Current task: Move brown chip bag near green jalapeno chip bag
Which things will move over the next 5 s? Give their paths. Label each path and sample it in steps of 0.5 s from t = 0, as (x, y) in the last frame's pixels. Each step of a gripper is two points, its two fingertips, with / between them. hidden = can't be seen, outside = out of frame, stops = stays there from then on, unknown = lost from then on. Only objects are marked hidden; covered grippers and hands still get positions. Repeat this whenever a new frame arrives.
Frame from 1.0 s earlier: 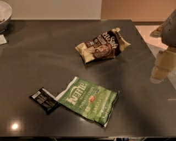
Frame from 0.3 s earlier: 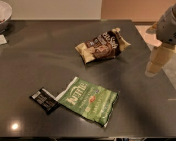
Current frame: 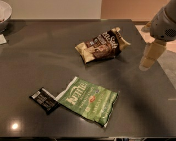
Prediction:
brown chip bag: (102, 47) (102, 47) (102, 47) (102, 47) (102, 47) (101, 47) (102, 47) (104, 48) (107, 49) (110, 53) (113, 57)
robot gripper: (143, 69)/(142, 30) (133, 61)/(135, 29) (125, 55)/(129, 30) (120, 53)/(126, 33) (116, 51)/(122, 39) (119, 49)/(121, 44) (120, 49)/(121, 46) (123, 50)/(123, 47) (125, 53)/(126, 49) (129, 57)/(130, 53) (133, 62)/(133, 57)

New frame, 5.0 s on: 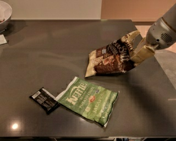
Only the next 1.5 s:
robot gripper: (133, 62)/(133, 57) (133, 63)/(134, 56) (134, 65)/(135, 55) (134, 66)/(135, 55)

